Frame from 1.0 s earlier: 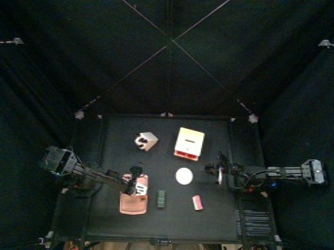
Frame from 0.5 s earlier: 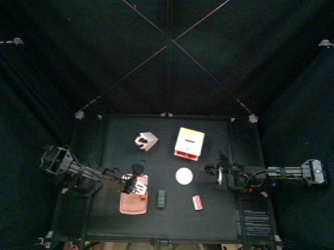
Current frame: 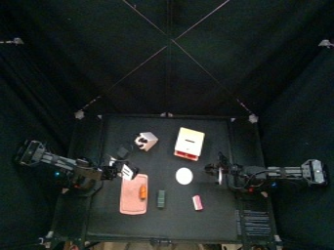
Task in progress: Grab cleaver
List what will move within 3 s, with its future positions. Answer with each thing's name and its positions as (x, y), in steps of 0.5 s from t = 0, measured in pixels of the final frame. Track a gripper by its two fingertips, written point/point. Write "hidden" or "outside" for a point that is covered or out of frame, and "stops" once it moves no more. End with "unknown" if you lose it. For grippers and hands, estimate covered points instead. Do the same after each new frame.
left gripper: (134, 179)/(138, 170) (129, 152)/(131, 142) (132, 149)/(133, 139) (137, 149)/(137, 138) (139, 148)/(139, 137) (140, 147)/(140, 139) (141, 146)/(141, 142)

